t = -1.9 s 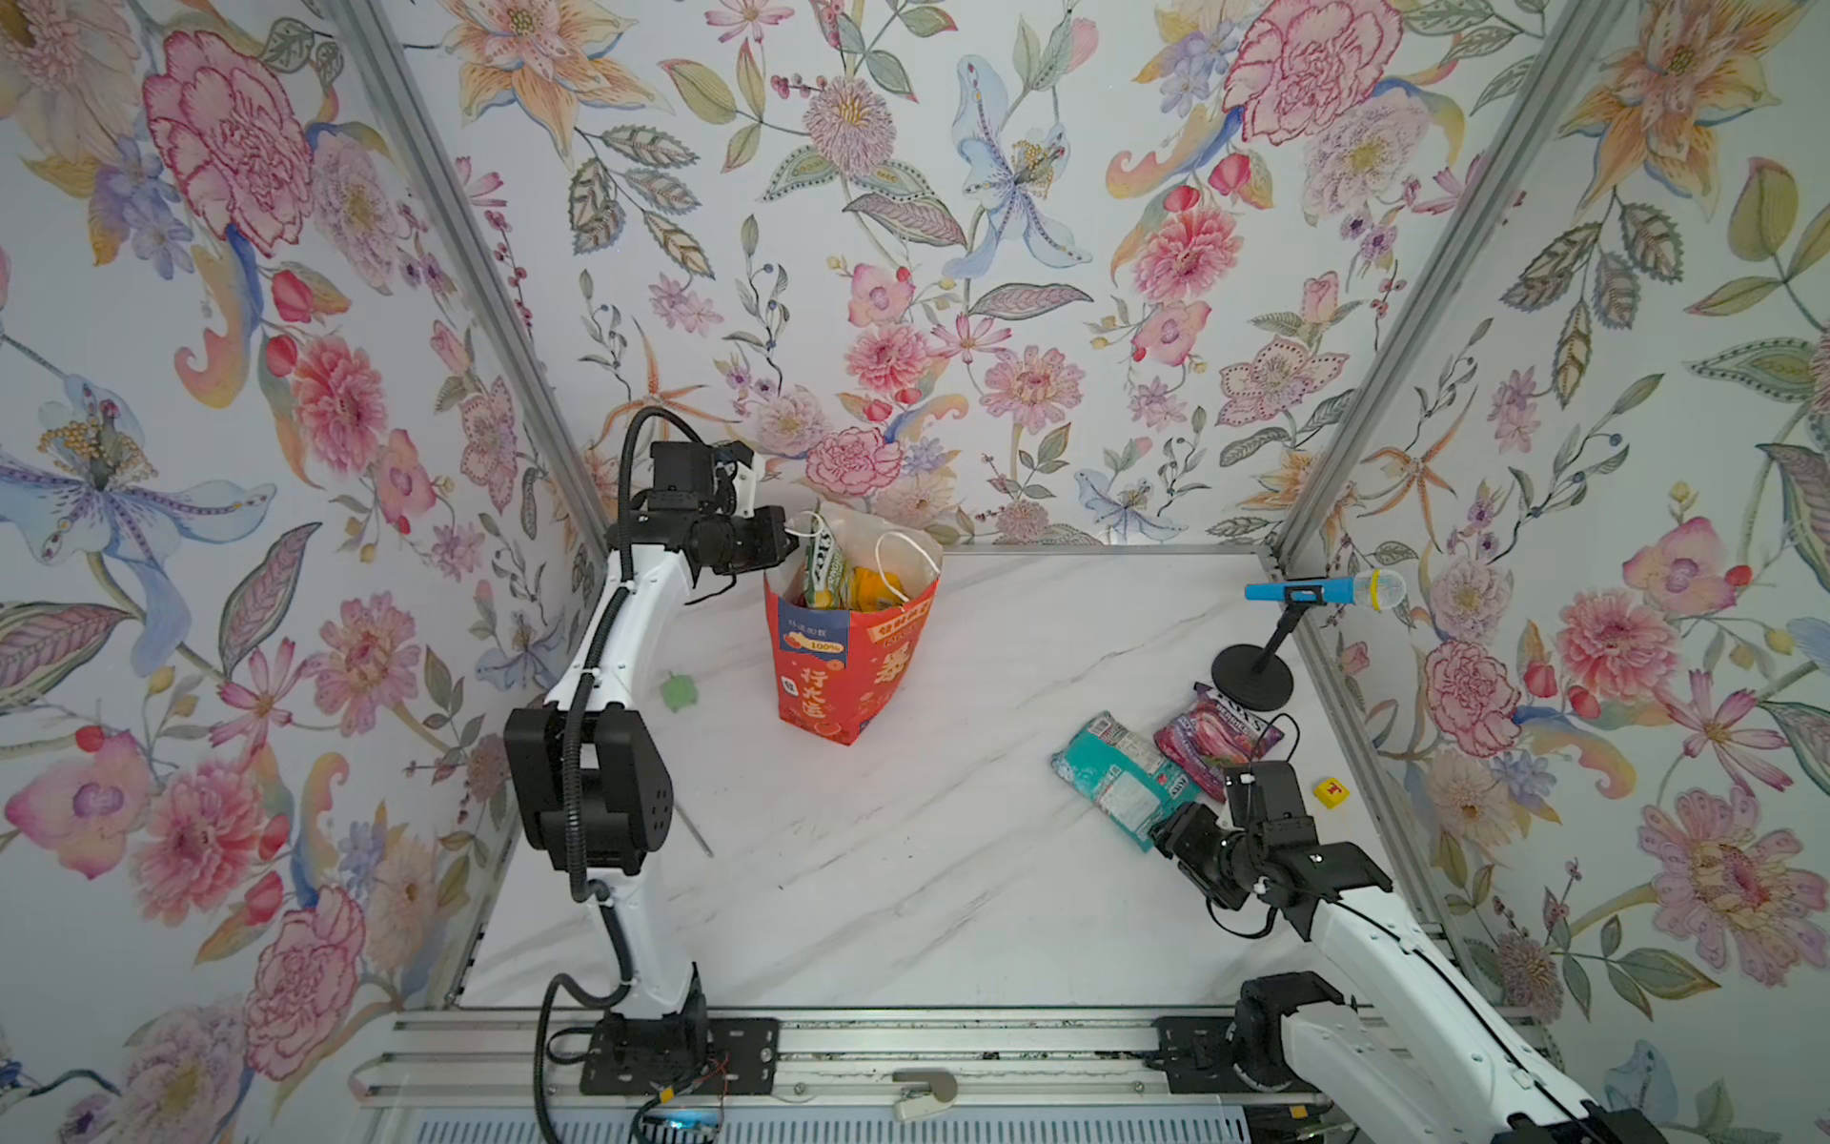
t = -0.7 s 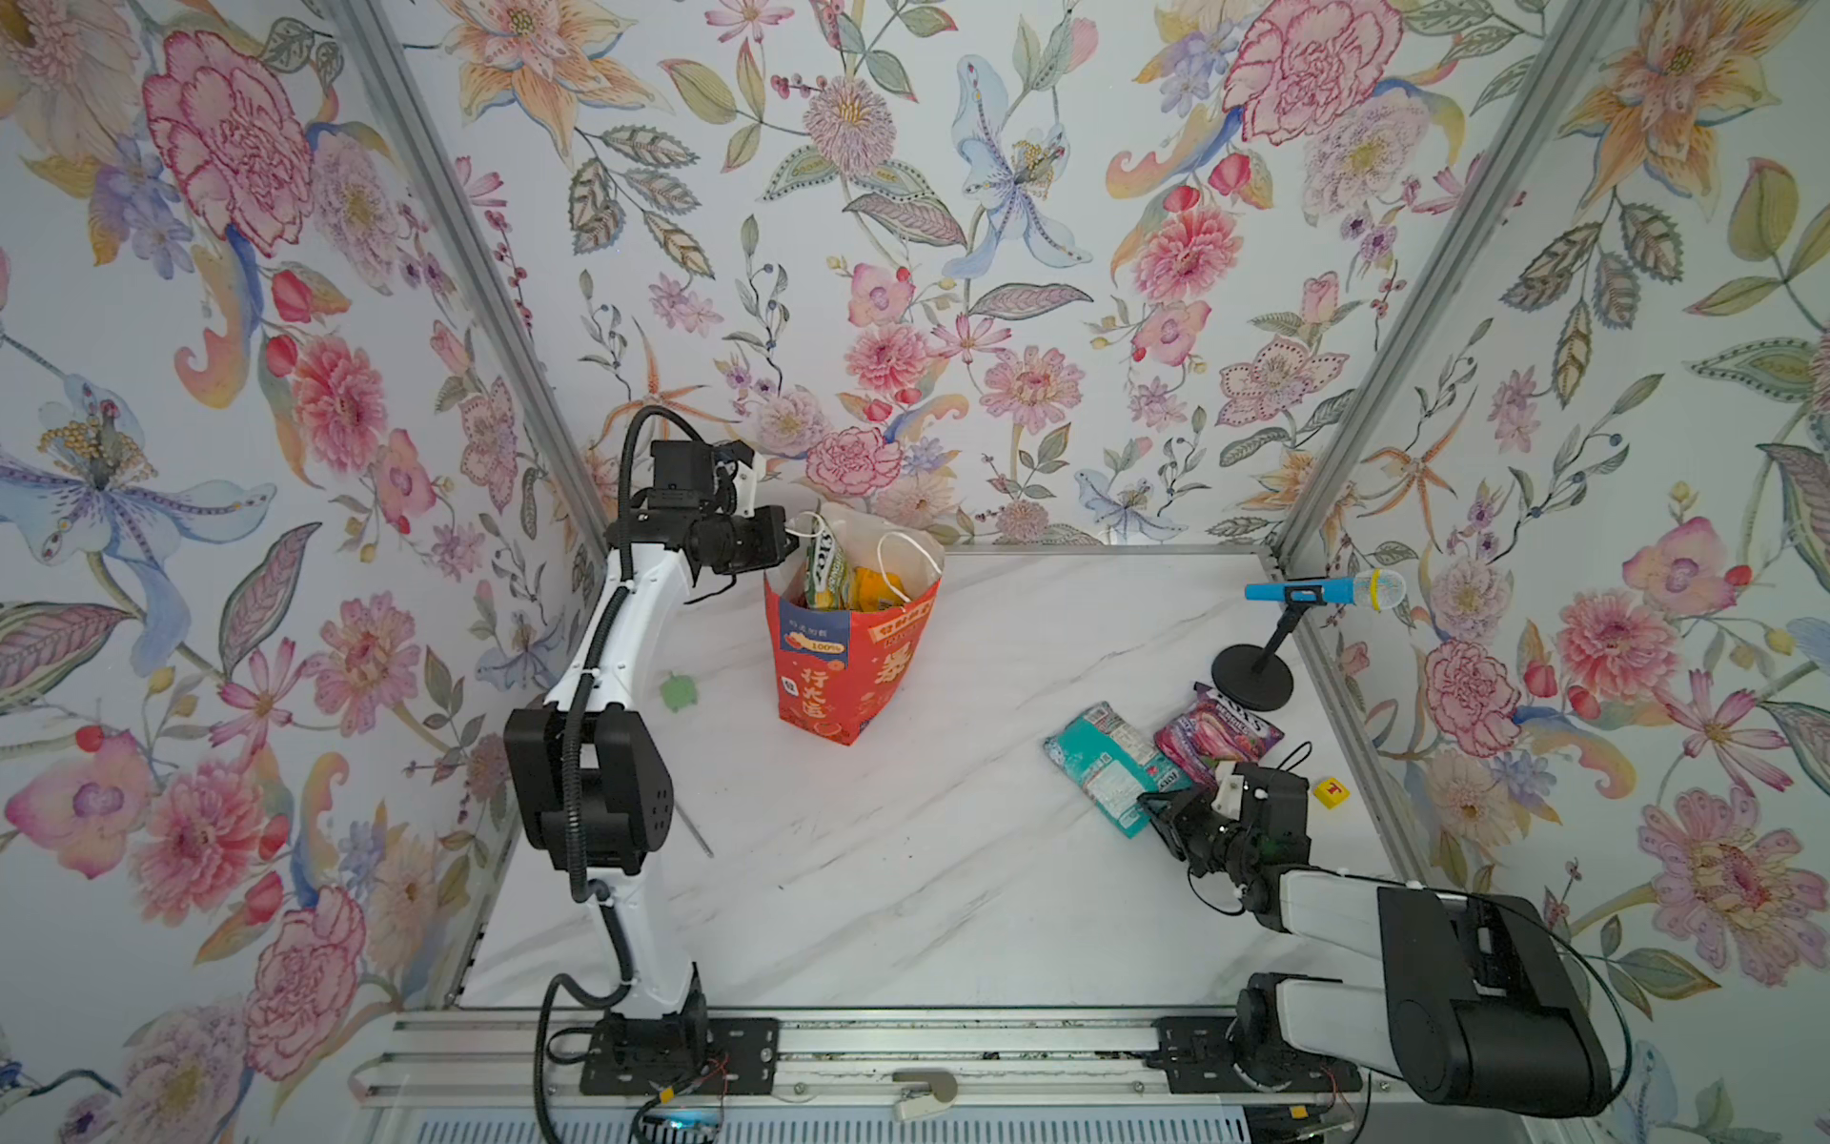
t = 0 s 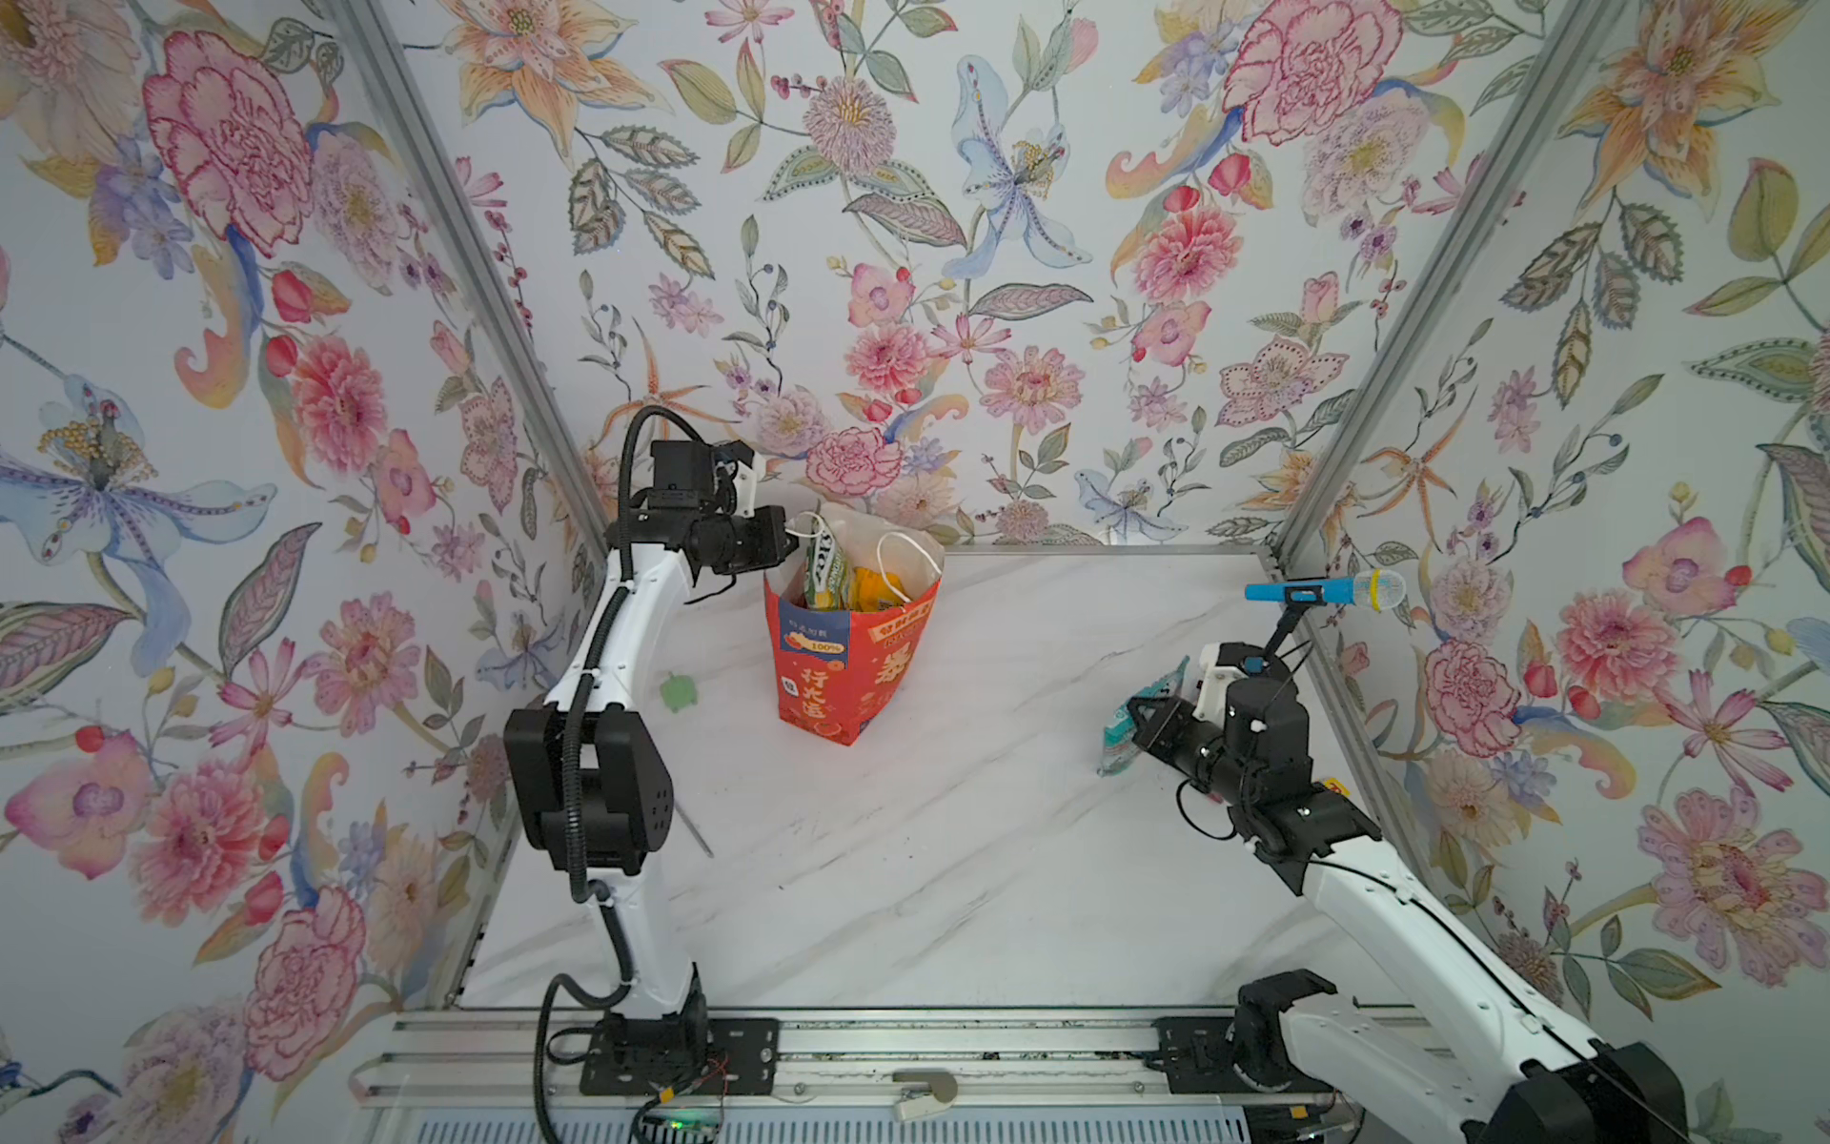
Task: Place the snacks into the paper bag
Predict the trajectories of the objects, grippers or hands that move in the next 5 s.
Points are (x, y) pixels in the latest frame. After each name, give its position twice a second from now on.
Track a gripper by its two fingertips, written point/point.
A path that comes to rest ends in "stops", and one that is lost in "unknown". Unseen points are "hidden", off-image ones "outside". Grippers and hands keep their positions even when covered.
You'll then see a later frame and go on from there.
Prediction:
teal snack packet: (1144, 718) (1061, 546) (951, 426) (877, 490) (861, 535) (855, 558) (849, 572) stops
robot's right gripper: (1131, 704)/(1131, 704) (1056, 543)/(1057, 543) (945, 404)/(946, 404) (872, 452)/(874, 452) (842, 507)/(842, 506) (852, 513)/(852, 513) (833, 551)/(834, 551) (814, 571)/(832, 566) (886, 457)/(918, 451) (905, 535)/(937, 523) (906, 547)/(933, 534)

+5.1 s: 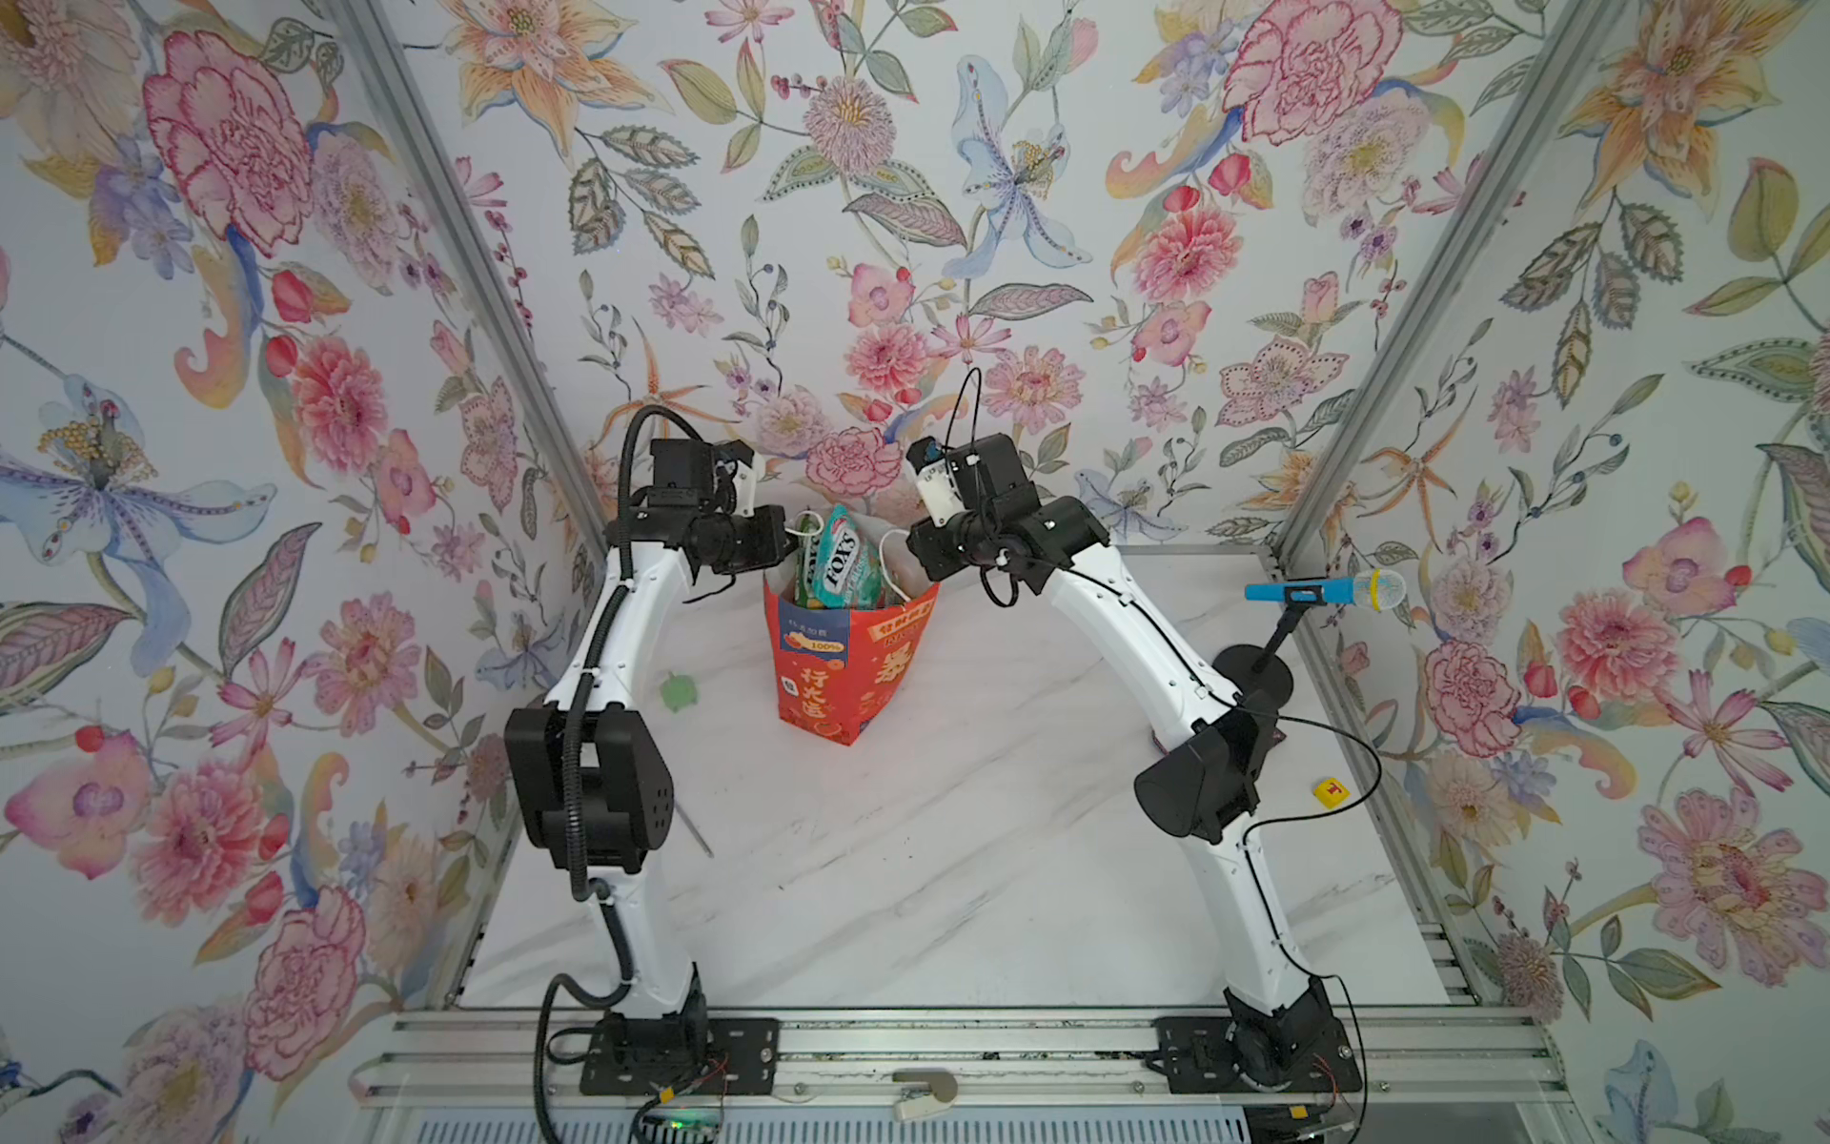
purple snack packet: hidden hidden (1215, 741) (1215, 741) (1215, 741) (1215, 741) (1218, 741) (1098, 738) (1009, 741) stops
robot's right gripper: (908, 544)/(928, 534) (901, 542)/(902, 541) (926, 556)/(932, 553) (961, 607)/(979, 600) (1190, 698)/(1225, 722) (1229, 776)/(1255, 822) (1209, 785)/(1209, 787) (1089, 767)/(1089, 768) (1008, 788)/(1011, 789) (1085, 711)/(1109, 731) (1083, 725)/(1101, 749)

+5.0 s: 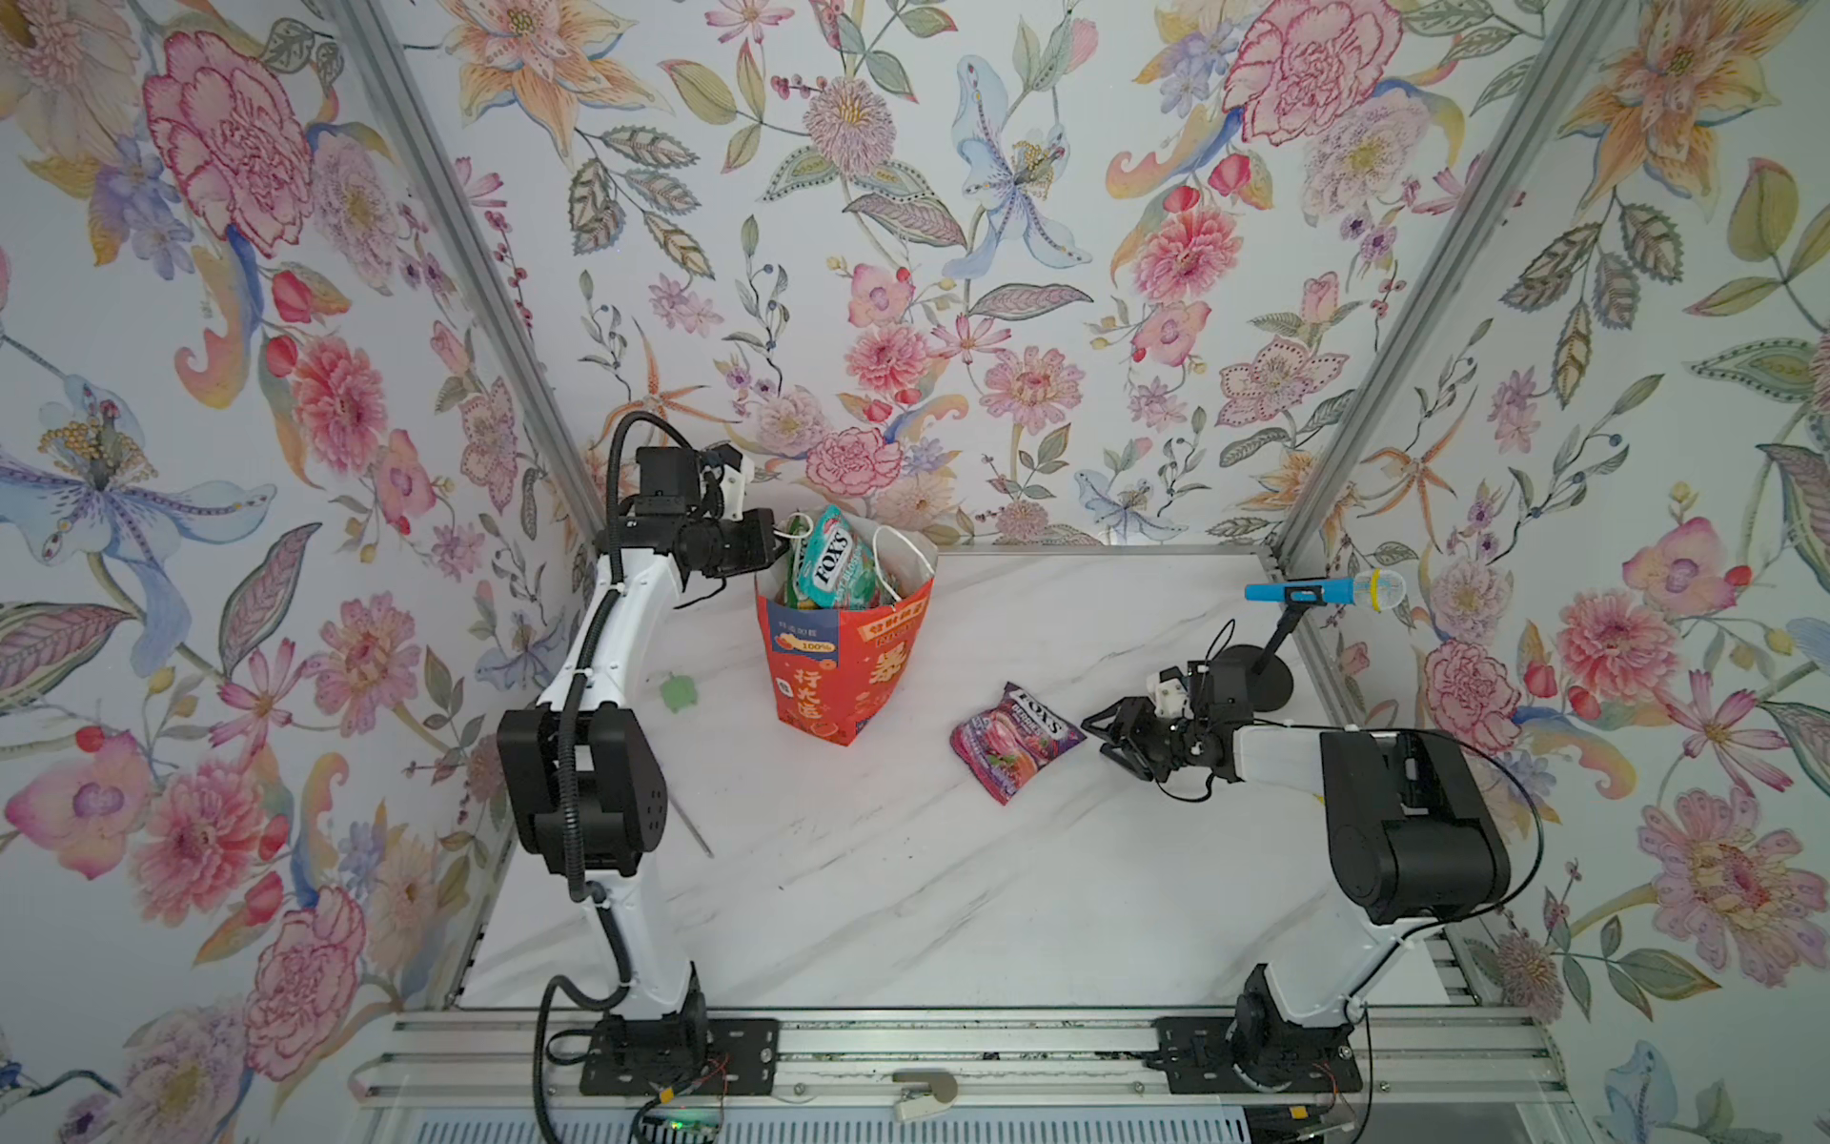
purple snack packet: (1015, 741) (1012, 741) (1011, 715) (1008, 660) (1001, 486) (864, 458) (837, 499) (833, 515) (826, 535) hidden hidden
robot's right gripper: (1083, 725)/(1101, 749) (1055, 714)/(1071, 735) (1043, 719)/(1044, 720) (1036, 624)/(1037, 625) (1012, 449)/(1014, 450) (880, 419)/(882, 420) (838, 463)/(840, 464) (818, 490)/(821, 490) (834, 498)/(837, 497) (810, 536)/(821, 533) (784, 513)/(851, 496)

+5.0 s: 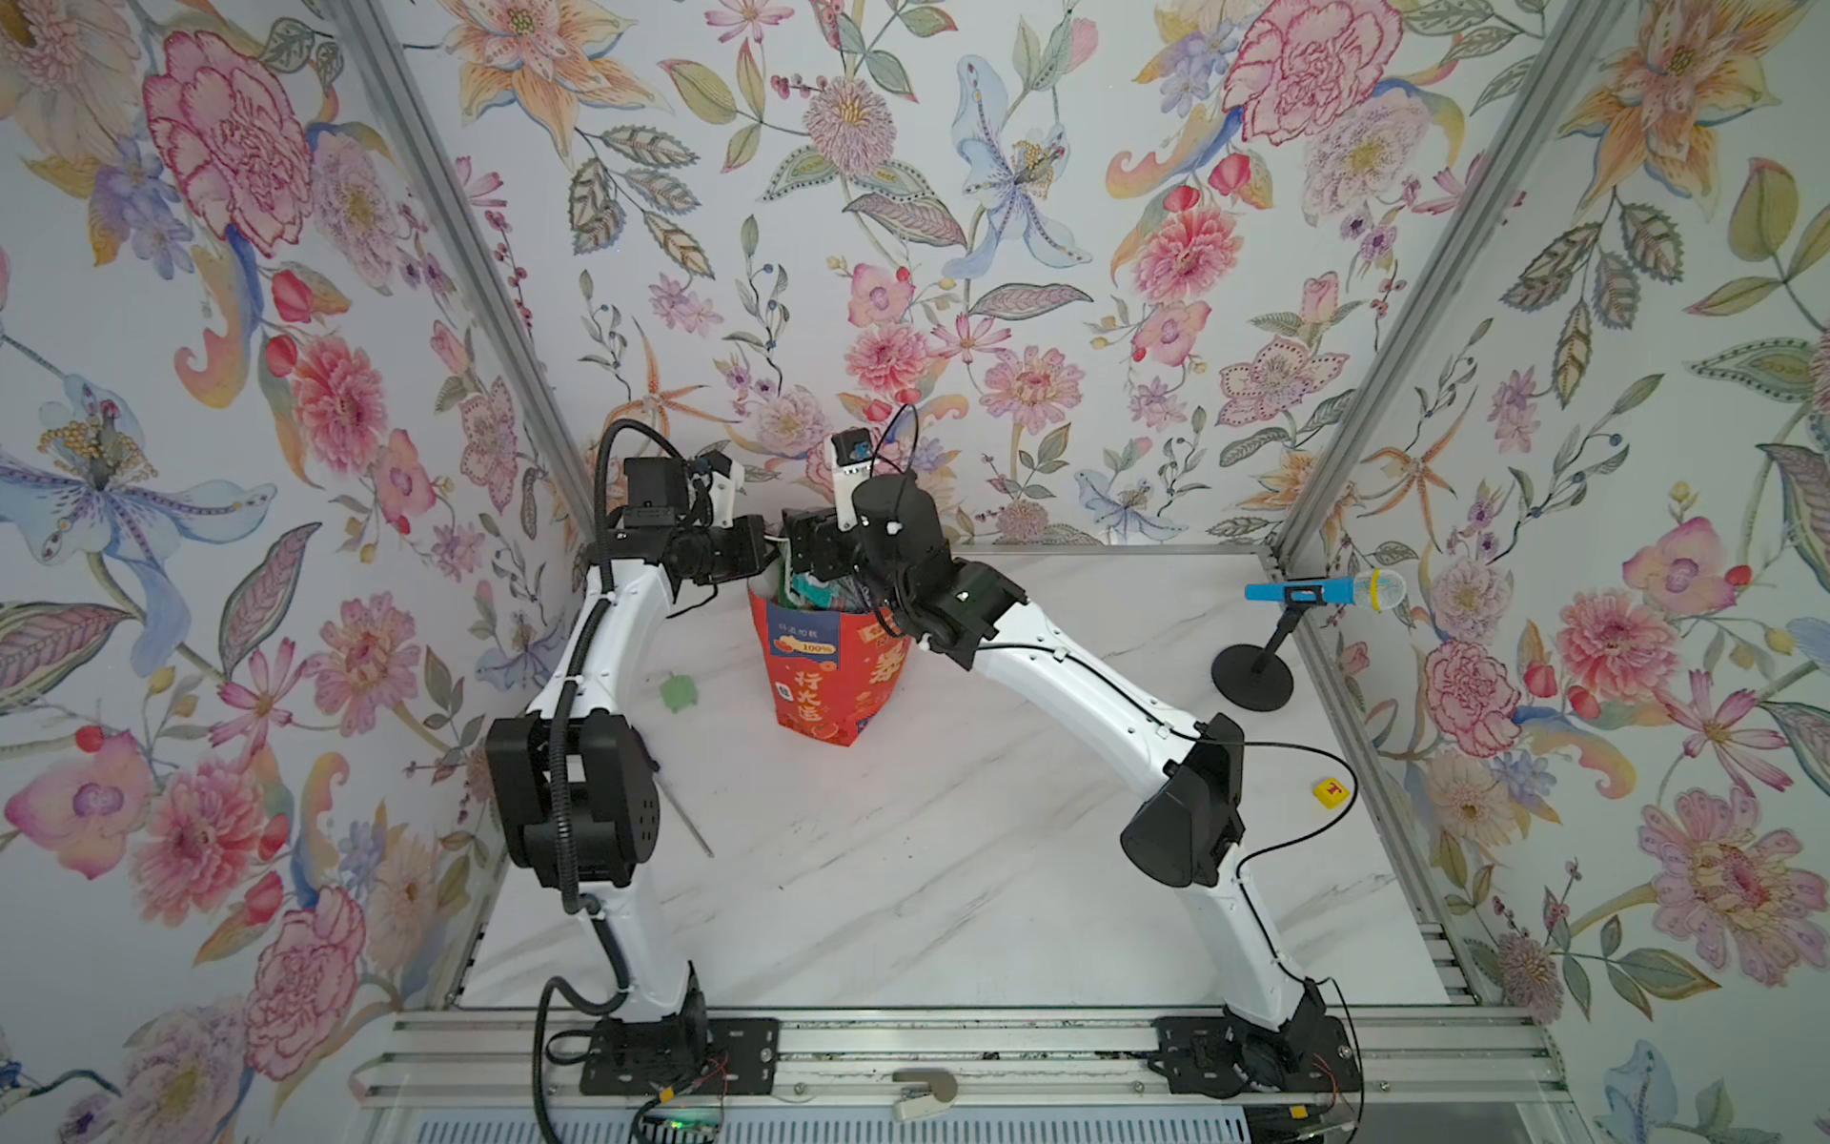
robot's left gripper: (777, 547)/(779, 547) (764, 547)/(790, 539) (747, 536)/(796, 521) (732, 542)/(776, 522) (723, 545)/(777, 534) (742, 564)/(800, 562) (726, 550)/(790, 558) (681, 584)/(758, 596) (619, 704)/(701, 690) (642, 729)/(718, 720) (641, 718)/(718, 709)
robot's right gripper: (784, 513)/(851, 496) (896, 440)/(970, 433) (936, 485)/(1005, 483) (984, 471)/(1053, 474) (986, 480)/(1053, 486) (994, 483)/(1058, 491) (1010, 486)/(1072, 496) (1060, 531)/(1131, 533) (1165, 706)/(1243, 709) stops

